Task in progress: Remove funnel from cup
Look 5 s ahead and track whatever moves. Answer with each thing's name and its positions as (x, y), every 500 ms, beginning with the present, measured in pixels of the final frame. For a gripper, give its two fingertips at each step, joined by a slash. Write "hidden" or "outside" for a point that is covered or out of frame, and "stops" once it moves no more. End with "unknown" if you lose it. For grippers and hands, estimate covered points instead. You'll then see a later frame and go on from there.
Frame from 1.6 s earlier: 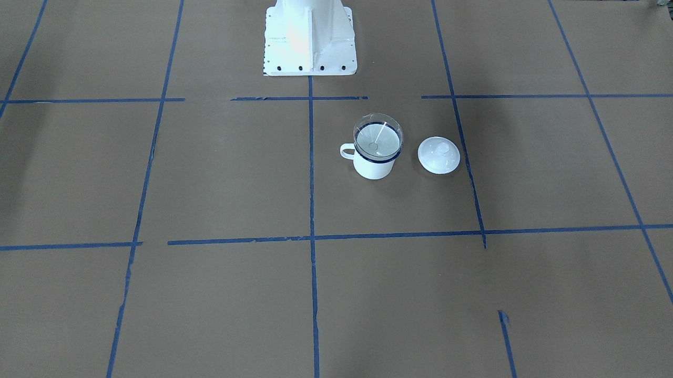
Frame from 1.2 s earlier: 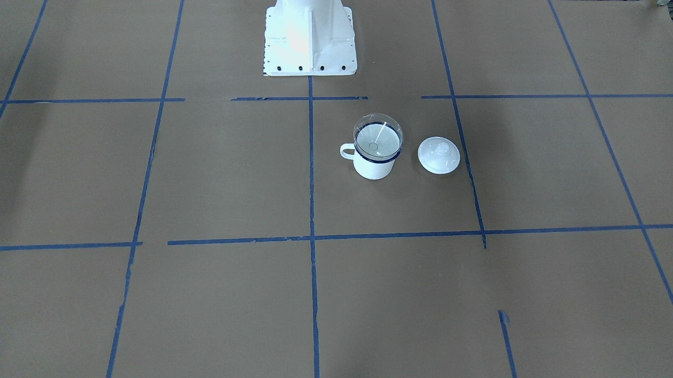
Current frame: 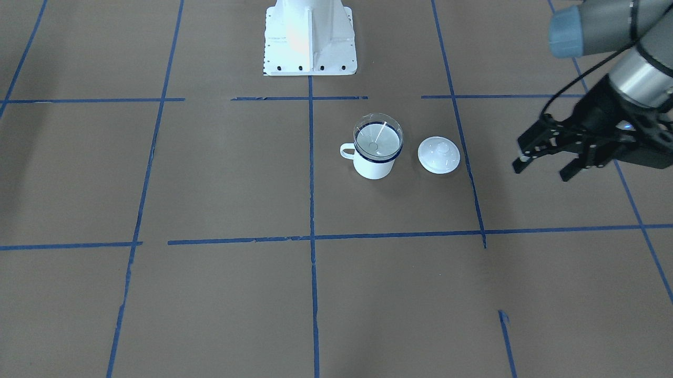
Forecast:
clear plastic funnel: (377, 138) (377, 138) (377, 138) (377, 138) (377, 138) (389, 130) (401, 122) (409, 178) (417, 252) (445, 290) (447, 294)
robot's left gripper: (562, 178)/(518, 170) (432, 156)/(394, 159) (380, 141)/(343, 150) (373, 143)/(338, 151) (361, 146)/(347, 149) (355, 142)/(353, 142) (369, 122)/(368, 122) (385, 162)/(384, 162) (415, 257)/(415, 257) (452, 301)/(452, 301) (453, 301)/(454, 304)

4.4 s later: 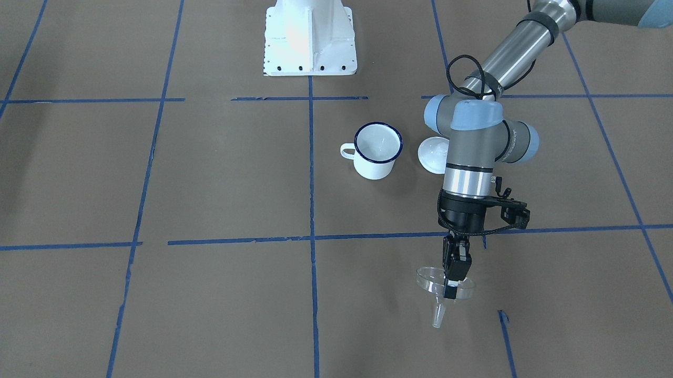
robot's left gripper: (448, 297)/(448, 298) (453, 302)/(453, 303) (450, 294)/(453, 305) (445, 259)/(436, 271) (444, 203)/(412, 211) (487, 154)/(449, 155) (491, 145)/(457, 148) (472, 156)/(439, 159) (459, 155)/(427, 158) stops

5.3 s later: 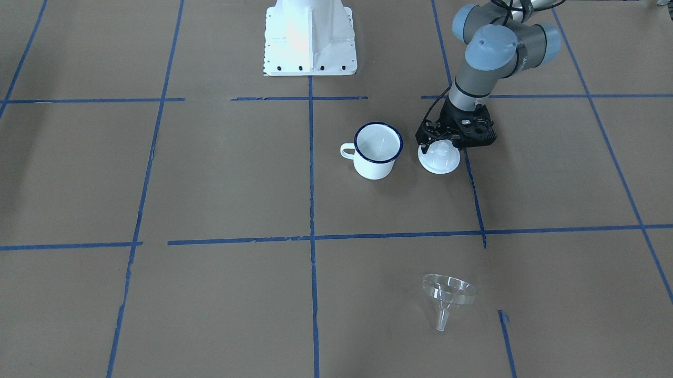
white round lid: (439, 155) (437, 155) (438, 151) (435, 144) (412, 141) (389, 138) (376, 137) stops
robot's left gripper: (456, 150)/(423, 152) (451, 150)/(428, 152) (446, 146)/(434, 147) (448, 132)/(435, 134) (414, 98)/(399, 100) (383, 119)/(369, 124) (385, 128)/(372, 132) (386, 129)/(372, 133) stops

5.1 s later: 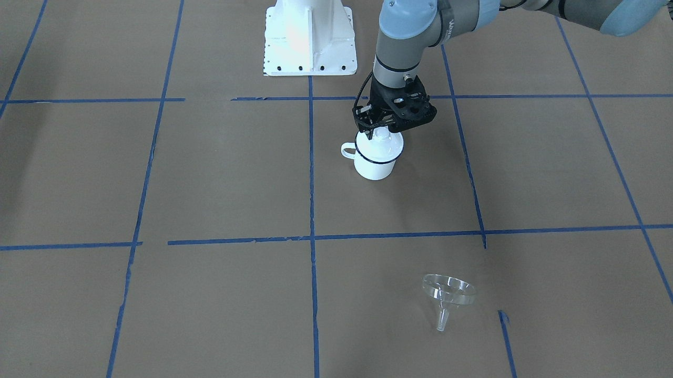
robot's left gripper: (391, 131)/(370, 137) (413, 118)/(373, 123) (543, 130)/(495, 125) outside outside outside stops

